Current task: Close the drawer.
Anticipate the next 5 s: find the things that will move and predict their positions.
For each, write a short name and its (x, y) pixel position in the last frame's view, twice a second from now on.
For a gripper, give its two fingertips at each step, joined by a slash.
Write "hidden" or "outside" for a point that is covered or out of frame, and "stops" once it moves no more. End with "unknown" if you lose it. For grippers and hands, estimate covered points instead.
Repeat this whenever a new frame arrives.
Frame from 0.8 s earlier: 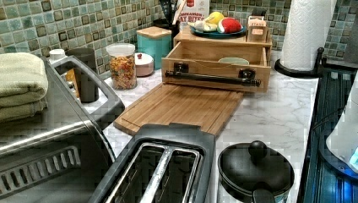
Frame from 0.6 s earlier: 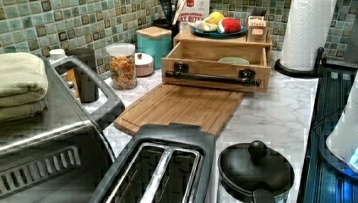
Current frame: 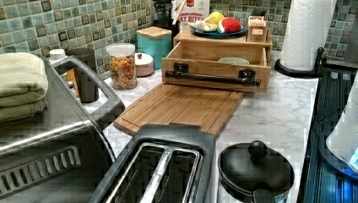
wooden drawer with black handle: (216, 67) (216, 67) (216, 67) (216, 67) (216, 67) (216, 67) (216, 67) (216, 67) (216, 67) (218, 63) (220, 60)
black robot gripper: (163, 27)/(165, 26) (166, 48)/(168, 46) (175, 70)/(177, 68) (185, 80)/(186, 78) (188, 83)/(189, 81) (190, 86)/(191, 84) (192, 90)/(194, 88) (203, 96)/(204, 94) (213, 91)/(214, 89) (215, 82)/(217, 80) (217, 75)/(218, 73)

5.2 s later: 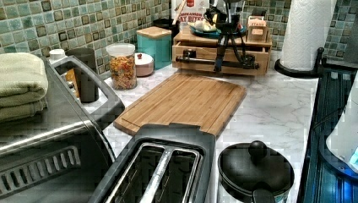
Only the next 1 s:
black robot gripper: (217, 72)/(218, 70) (219, 68)/(220, 66) (220, 65)/(222, 63)

